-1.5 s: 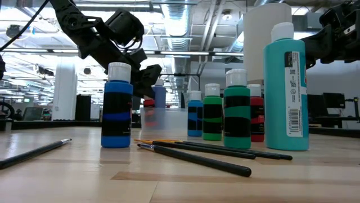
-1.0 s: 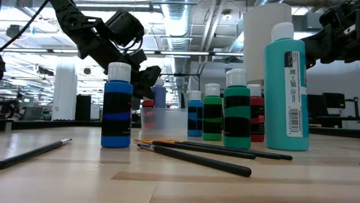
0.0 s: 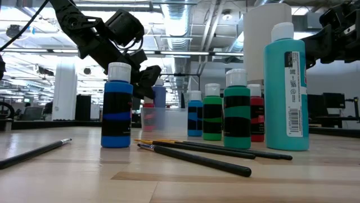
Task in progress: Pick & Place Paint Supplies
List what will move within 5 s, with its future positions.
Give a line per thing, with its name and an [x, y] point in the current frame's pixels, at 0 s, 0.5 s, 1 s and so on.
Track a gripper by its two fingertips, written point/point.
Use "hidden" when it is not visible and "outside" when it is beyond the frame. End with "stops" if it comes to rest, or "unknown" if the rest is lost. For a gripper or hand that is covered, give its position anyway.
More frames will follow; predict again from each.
robot's left gripper: [148, 97]/[154, 96] [147, 93]/[156, 92] [151, 54]/[156, 51] [161, 42]/[161, 42] [155, 3]/outside outside [117, 15]/outside [140, 45]/[114, 24] [142, 65]/[115, 47] [138, 80]/[109, 67] [136, 82]/[116, 74]

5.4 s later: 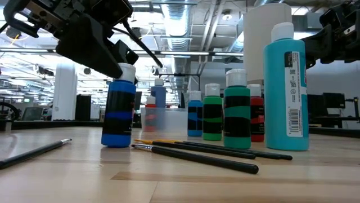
small blue paint bottle: [120, 106] [146, 96] [146, 75] [145, 55] [152, 74] [153, 82] [158, 85] [159, 95] [160, 102] [160, 107] [161, 109]
robot's left gripper: [132, 79]/[124, 75] [151, 71]/[149, 70] [143, 16]/[144, 15] [141, 42]/[142, 41] [150, 64]/[150, 63] [150, 71]/[150, 70] [155, 73]/[155, 72] [157, 81]/[157, 80] [157, 89]/[157, 88] [158, 93]/[158, 92] [157, 95]/[157, 94]

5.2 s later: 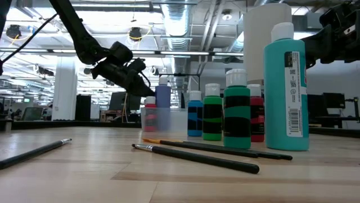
small blue paint bottle: [161, 111] [162, 113] [163, 116] [166, 122] stops
robot's left gripper: [157, 96]/[157, 95] [156, 97]/[156, 96] [156, 98]/[156, 97] [157, 88]/[157, 87] outside outside [88, 11]/[88, 11] [97, 39]/[97, 39] [98, 41]/[98, 41] [102, 54]/[102, 54] [102, 57]/[102, 57]
robot's right gripper: [283, 48]/[281, 49] [283, 47]/[281, 49] [283, 47]/[281, 49] [283, 47]/[281, 49] [283, 40]/[281, 42] [292, 1]/[289, 5] [272, 8]/[272, 12] [214, 31]/[218, 34] [187, 67]/[189, 67] [186, 101]/[187, 100] [190, 107]/[191, 105]

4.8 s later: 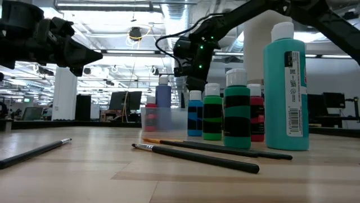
robot's right gripper: [190, 107]/[191, 105] [189, 113]/[189, 111] [188, 115]/[188, 113] [189, 121]/[190, 119] [188, 125]/[188, 123] [188, 125]/[188, 123] [189, 118]/[189, 117] [189, 118]/[188, 117] [188, 121]/[188, 119] [186, 124]/[186, 122] [189, 124]/[189, 123]

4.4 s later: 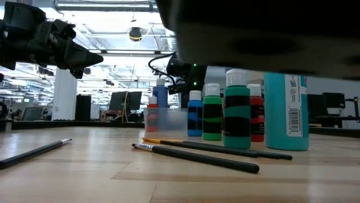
small blue paint bottle: [171, 123] [171, 123] [171, 123] [171, 123] [171, 123] [174, 123] [175, 122] [177, 109] [183, 97] [192, 86] [185, 67]
robot's left gripper: [103, 59]/[103, 59] [103, 59]/[103, 59] [103, 59]/[103, 59] [103, 59]/[103, 59] [103, 59]/[103, 59] [103, 60]/[103, 60] [103, 60]/[103, 60] [103, 60]/[103, 60] [103, 60]/[103, 60] [104, 62]/[104, 61] [108, 63]/[107, 51]
robot's right gripper: [186, 124]/[186, 122] [188, 124]/[188, 123] [191, 124]/[191, 123] [191, 124]/[191, 123] [191, 119]/[191, 119] [191, 126]/[190, 124] [191, 126]/[191, 125] [191, 117]/[191, 116] [194, 94]/[194, 93] [203, 85]/[202, 83] [201, 63]/[200, 62]

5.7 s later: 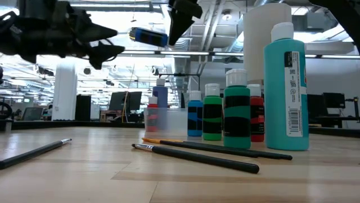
small blue paint bottle: [152, 38] [151, 37] [151, 37] [150, 38] [150, 41] [150, 44] [148, 40] [146, 27] hidden hidden hidden
robot's left gripper: [125, 48]/[119, 34] [144, 47]/[141, 37] [144, 39]/[142, 29] [144, 38]/[142, 31] [144, 37]/[142, 32] [143, 40]/[142, 35] [143, 42]/[142, 38] outside outside stops
robot's right gripper: [172, 44]/[171, 43] [170, 43]/[169, 42] [169, 44]/[169, 43] [167, 47]/[166, 47] [167, 47]/[166, 46] [167, 47]/[166, 46] [169, 42]/[168, 41] outside outside outside outside

